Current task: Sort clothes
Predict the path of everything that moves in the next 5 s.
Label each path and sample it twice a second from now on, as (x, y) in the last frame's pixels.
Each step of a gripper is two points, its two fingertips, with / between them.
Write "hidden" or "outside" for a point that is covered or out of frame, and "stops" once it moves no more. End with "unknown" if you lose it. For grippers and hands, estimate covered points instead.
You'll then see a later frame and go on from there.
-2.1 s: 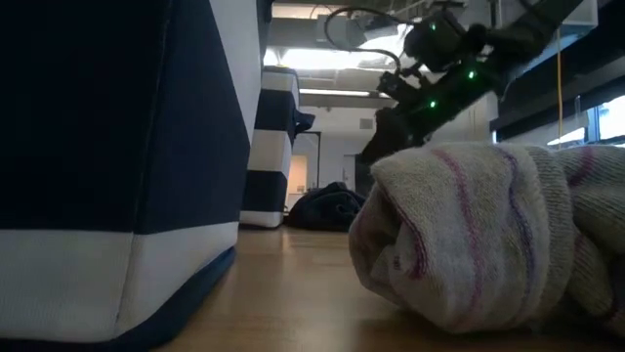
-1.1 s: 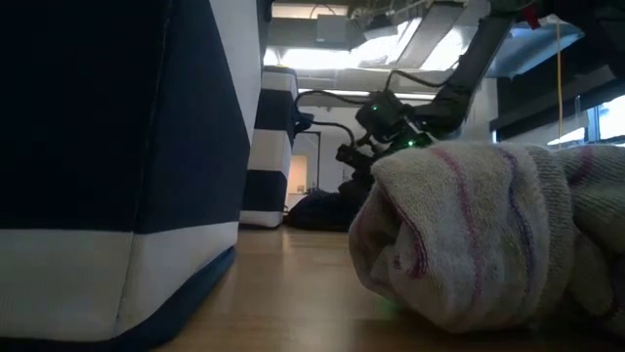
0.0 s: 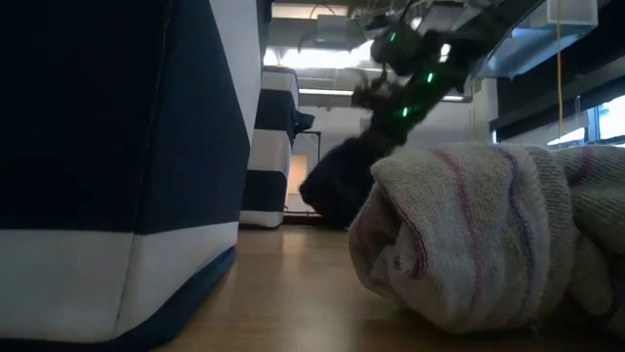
dark navy garment: (343, 184) (346, 117) (321, 41) hidden hidden hidden hidden hidden hidden hidden hidden
navy and white striped fabric bin: (121, 166) (121, 166) (121, 166) (121, 166) (121, 166) (121, 166) (121, 166) (120, 164) (118, 160) (116, 155) (115, 154)
black robot gripper: (355, 156)/(361, 159) (355, 67)/(361, 71) outside outside outside outside outside outside outside (394, 64)/(403, 62) (444, 95)/(453, 99)

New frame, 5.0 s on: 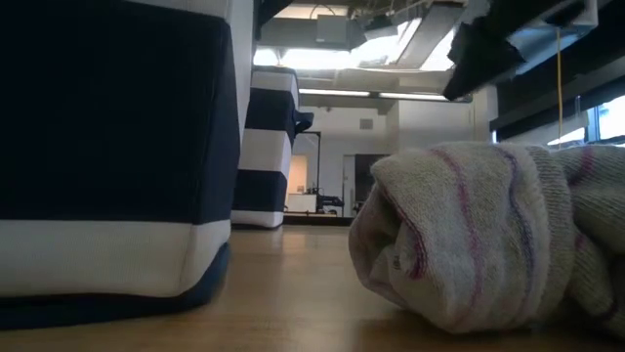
rolled gray socks with purple stripes: (498, 237) (498, 238) (504, 251) (467, 148) (432, 6) hidden hidden hidden hidden hidden hidden
black robot gripper: (444, 95)/(453, 99) (473, 163)/(435, 155) (566, 295)/(478, 259) (504, 291)/(481, 271) outside outside outside outside outside outside outside

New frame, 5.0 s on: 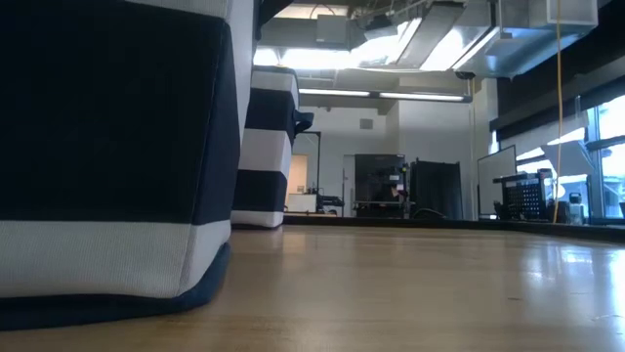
black robot gripper: outside outside outside outside (457, 142)/(502, 155) (459, 143)/(500, 160) (469, 133)/(503, 161) (479, 135)/(520, 163) (485, 111)/(524, 149) stops

